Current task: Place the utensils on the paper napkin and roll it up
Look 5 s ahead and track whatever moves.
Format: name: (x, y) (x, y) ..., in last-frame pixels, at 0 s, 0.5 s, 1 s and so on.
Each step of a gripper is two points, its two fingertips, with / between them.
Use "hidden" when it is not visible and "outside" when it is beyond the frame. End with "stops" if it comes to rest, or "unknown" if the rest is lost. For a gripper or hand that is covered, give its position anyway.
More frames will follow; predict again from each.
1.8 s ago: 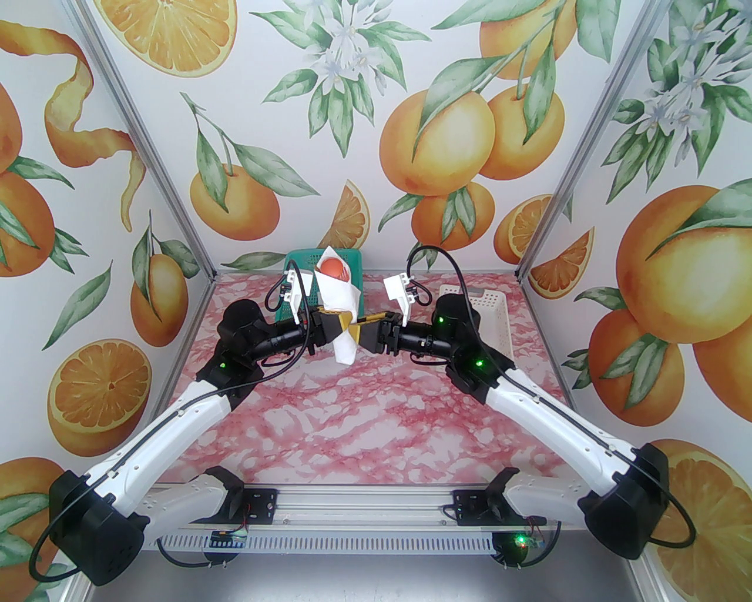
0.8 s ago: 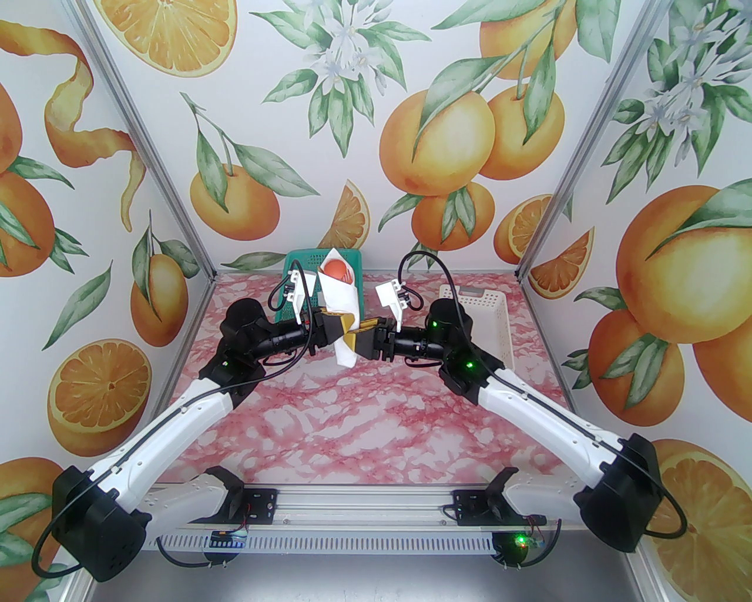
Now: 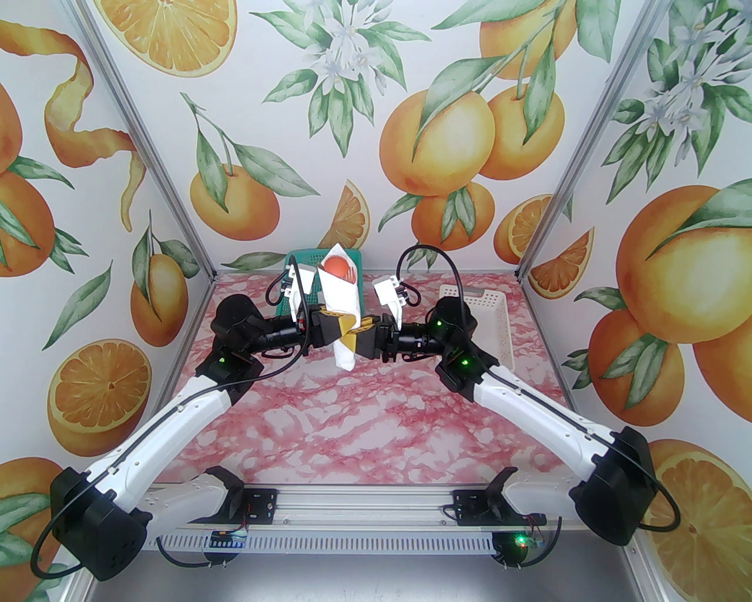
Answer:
left gripper: (356, 320)/(354, 316) (356, 320)/(354, 316) (354, 329)/(348, 308) (344, 324)/(340, 308) (327, 332)/(325, 301) (347, 341)/(338, 308) (348, 340)/(340, 310) (350, 336)/(343, 314) (352, 335)/(345, 315) stops
right gripper: (340, 339)/(344, 323) (341, 337)/(344, 327) (341, 337)/(344, 330) (341, 341)/(343, 335) (344, 339)/(346, 334) (335, 346)/(337, 340) stops

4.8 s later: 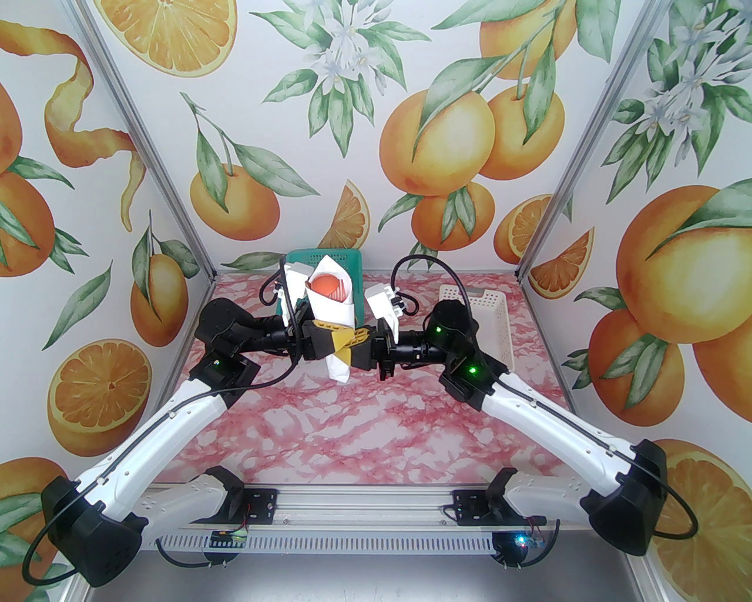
left gripper: (355, 334)/(348, 316) (356, 327)/(351, 318) (355, 321)/(351, 317) (353, 317)/(349, 313) (353, 318)/(350, 314) (346, 319)/(343, 314) (331, 320)/(330, 311) (326, 320)/(325, 311) (333, 322)/(331, 316) (338, 323)/(334, 319) (341, 324)/(337, 320)
right gripper: (333, 352)/(335, 346) (337, 352)/(340, 346) (344, 356)/(347, 344) (350, 361)/(354, 340) (340, 347)/(344, 336) (336, 340)/(339, 334) (336, 338)/(339, 333) (332, 339)/(334, 334) (327, 344)/(329, 339) (326, 347)/(328, 342) (337, 350)/(340, 340)

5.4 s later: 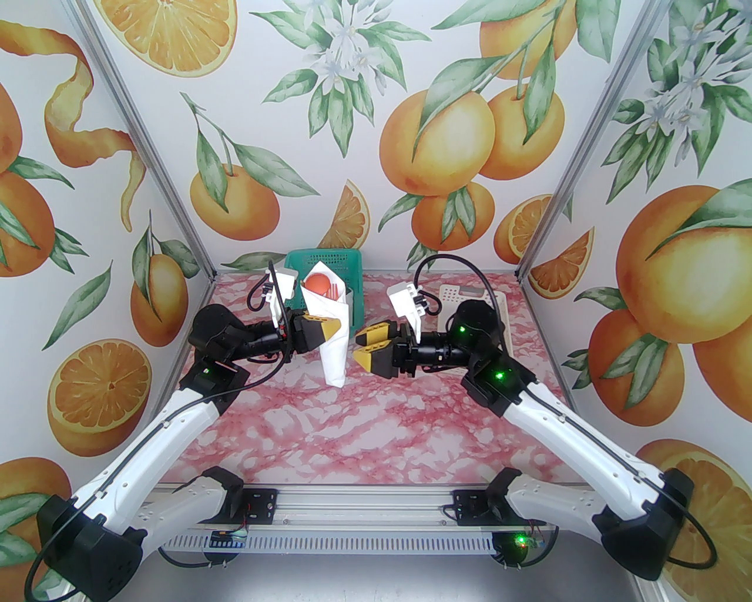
white napkin roll with orange utensils: (329, 320) (328, 320) (328, 320) (327, 319) (326, 317) (325, 315) (326, 318) (318, 306) (309, 288) (304, 278) (306, 290)
left gripper: (342, 323)/(338, 320) (341, 324)/(338, 320) (341, 324)/(337, 321) (339, 325)/(335, 320) (335, 325)/(331, 319) (331, 326)/(328, 317) (335, 328)/(331, 320) (328, 314)/(325, 310) (318, 293)/(315, 290) (311, 278)/(309, 275) (312, 286)/(310, 284)
right gripper: (353, 354)/(355, 337) (342, 352)/(345, 339) (331, 350)/(334, 341) (326, 348)/(329, 341) (324, 345)/(327, 339) (322, 342)/(324, 337) (323, 345)/(326, 339) (354, 349)/(359, 336) (390, 355)/(404, 341) (412, 360)/(438, 353) (418, 361)/(446, 357)

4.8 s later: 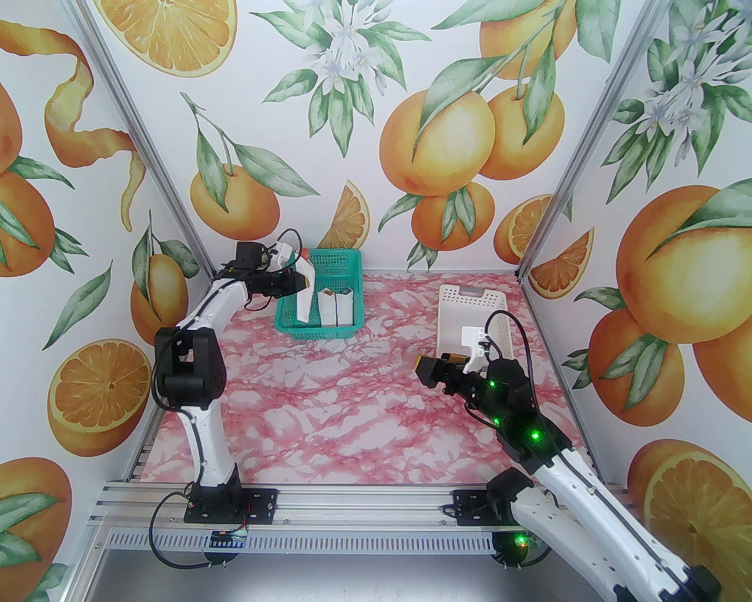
white napkin roll with orange utensils: (304, 286) (308, 296) (310, 303) stops
left gripper: (310, 282)/(308, 280) (315, 293)/(313, 291) (316, 299)/(314, 297) (318, 303)/(316, 300) (320, 305)/(317, 301) (322, 305)/(316, 296) (318, 300)/(314, 290) (313, 295)/(309, 287) (303, 288)/(296, 281) (279, 292)/(254, 282) (256, 305)/(213, 299)
right gripper: (416, 361)/(443, 356) (421, 360)/(450, 358) (423, 360)/(452, 359) (423, 359)/(453, 359) (422, 356)/(454, 359) (422, 355)/(454, 359) (422, 355)/(454, 359) (423, 354)/(455, 358) (428, 351)/(461, 354) (442, 345)/(478, 349) (461, 345)/(502, 352)

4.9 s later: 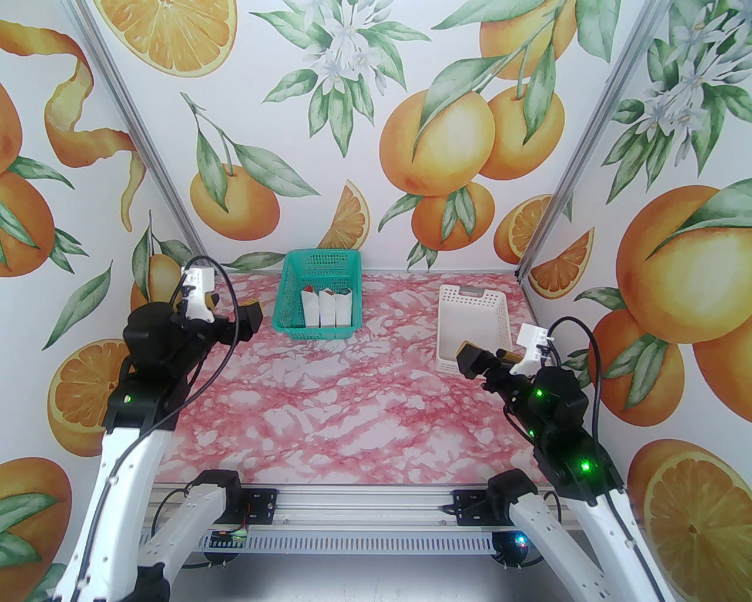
left gripper: (257, 302)/(216, 296) (243, 321)/(192, 319) (245, 326)/(194, 325) (247, 328)/(195, 329) (247, 324)/(196, 327) (247, 319)/(197, 323) (248, 321)/(200, 325) (250, 332)/(208, 334) (258, 346)/(221, 346) (273, 341)/(237, 337) (281, 337)/(248, 333)
right gripper: (459, 345)/(499, 352) (476, 346)/(518, 359) (481, 346)/(524, 358) (483, 348)/(527, 359) (476, 354)/(523, 366) (466, 351)/(513, 362) (460, 342)/(507, 352) (458, 330)/(504, 339) stops

